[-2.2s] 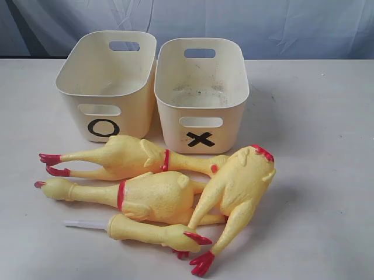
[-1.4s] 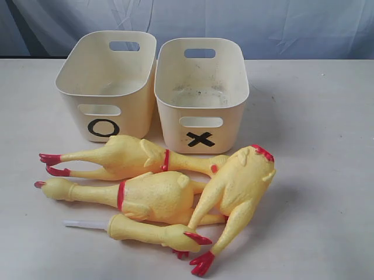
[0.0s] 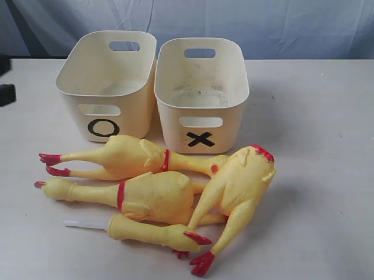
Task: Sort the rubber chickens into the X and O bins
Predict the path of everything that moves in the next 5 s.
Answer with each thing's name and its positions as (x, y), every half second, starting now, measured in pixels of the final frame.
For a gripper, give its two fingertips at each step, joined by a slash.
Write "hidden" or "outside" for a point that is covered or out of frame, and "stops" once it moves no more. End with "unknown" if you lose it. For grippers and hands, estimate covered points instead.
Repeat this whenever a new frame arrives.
detached rubber chicken head with white tube: (150, 233) (150, 233) (150, 233) (150, 233) (150, 233) (153, 226) (158, 216) (138, 133) (109, 24) (155, 52) (200, 79)
headless rubber chicken body: (235, 195) (235, 195) (235, 195) (235, 195) (235, 195) (240, 197) (247, 199) stops
black robot gripper: (15, 93)/(11, 64) outside (97, 204)/(96, 196) (123, 241)/(116, 225) (159, 252)/(151, 220) (173, 242)/(169, 212) (182, 228)/(181, 206) (165, 143)/(163, 126) (139, 32)/(134, 19) (176, 19)/(168, 9) (214, 6)/(202, 0)

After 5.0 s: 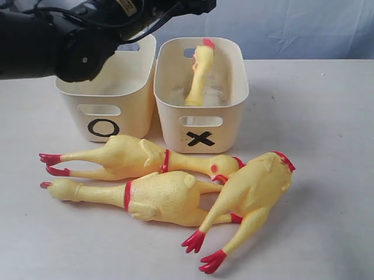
detached rubber chicken head with white tube: (200, 79) (203, 84) (203, 84) (203, 84) hidden (203, 84) (203, 84) (197, 87) stops
headless rubber chicken body: (249, 200) (249, 200) (249, 200) (249, 200) (275, 132) (223, 47) (199, 17) (216, 60) (216, 72) stops
whole yellow rubber chicken: (150, 198) (150, 198) (150, 198) (150, 198) (150, 199) (150, 199) (150, 199) (150, 199) (150, 199) (155, 209) (162, 220)
black robot gripper: (214, 6)/(202, 0) (227, 107)/(215, 79) (271, 205)/(248, 175) (271, 219)/(248, 188) (300, 150)/(278, 116) outside (233, 22)/(221, 9) (217, 48)/(217, 28) (181, 177)/(191, 144) (170, 225)/(181, 188) (165, 248)/(177, 209)

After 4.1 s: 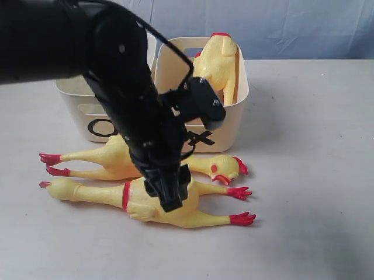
whole yellow rubber chicken: (150, 199) (157, 211) (164, 223) (171, 235) (128, 60) (57, 15) (92, 20) (118, 29) (124, 30) stops
black robot gripper: (174, 208)/(185, 172) (169, 230)/(180, 192) (164, 252)/(176, 213) (159, 274)/(172, 233) (143, 169)/(181, 103) outside outside (100, 101)/(107, 73) (99, 203)/(114, 171) (114, 217)/(125, 190) (124, 216)/(128, 187)

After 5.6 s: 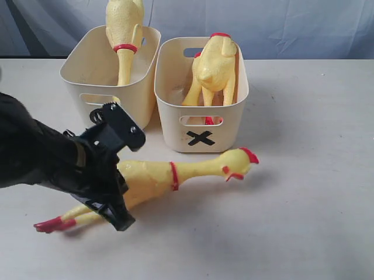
whole yellow rubber chicken: (147, 183) (120, 110) (93, 38) (86, 16) (92, 27) (99, 39) (101, 43) stops
black robot gripper: (129, 225)/(124, 187) outside outside outside outside (87, 212)/(96, 195) (101, 200)/(108, 188) (71, 169)/(78, 157) outside outside outside

